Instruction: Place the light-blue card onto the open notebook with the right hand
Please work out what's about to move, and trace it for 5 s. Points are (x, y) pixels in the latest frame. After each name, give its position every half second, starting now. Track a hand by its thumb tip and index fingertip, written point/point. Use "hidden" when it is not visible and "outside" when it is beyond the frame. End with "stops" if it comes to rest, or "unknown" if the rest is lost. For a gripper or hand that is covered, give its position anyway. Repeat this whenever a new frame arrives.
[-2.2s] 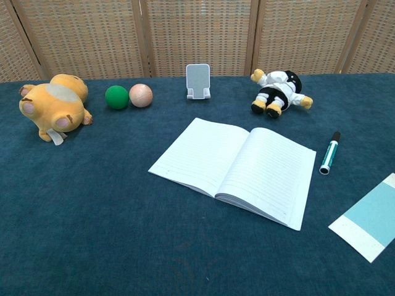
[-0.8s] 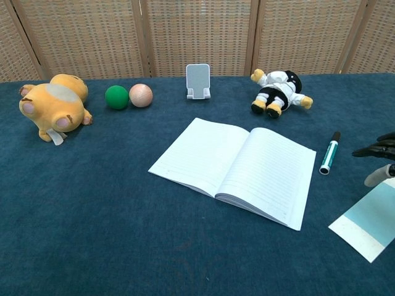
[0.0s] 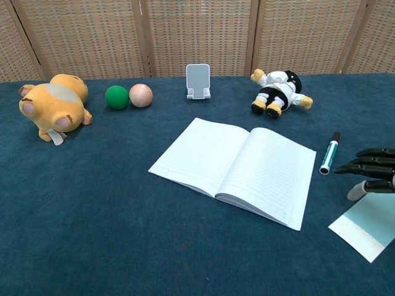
light-blue card with cream ends: (382, 215) (382, 215) (382, 215) (387, 222) (387, 220) (384, 206) (366, 172) (327, 103) (254, 96) (219, 126) (213, 140)
five-fingered robot hand: (394, 222)/(350, 197) (394, 227)/(345, 202) (394, 232)/(340, 204) (394, 240)/(353, 215) (394, 239)/(356, 214) (394, 226)/(354, 201) (384, 192)/(338, 166) (343, 124)/(301, 98) (271, 112)/(232, 94) (237, 133)/(201, 123) (232, 143)/(196, 137)

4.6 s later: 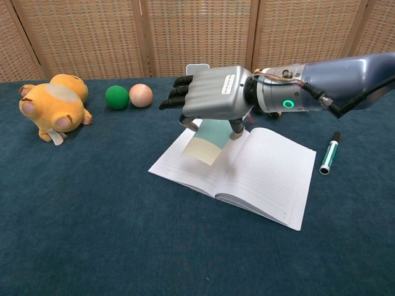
light-blue card with cream ends: (215, 133) (213, 141) (208, 152) (204, 155) (204, 155) (204, 155) (204, 155) (206, 155) (212, 157) (217, 159) (219, 159)
five-fingered robot hand: (233, 138)/(197, 130) (232, 144)/(196, 139) (231, 149)/(179, 143) (224, 141)/(171, 138) (216, 132)/(181, 137) (216, 136)/(185, 140) (222, 144)/(193, 149) (231, 148)/(200, 153) (238, 151)/(208, 156) (242, 154)/(213, 159) (243, 156)/(214, 160)

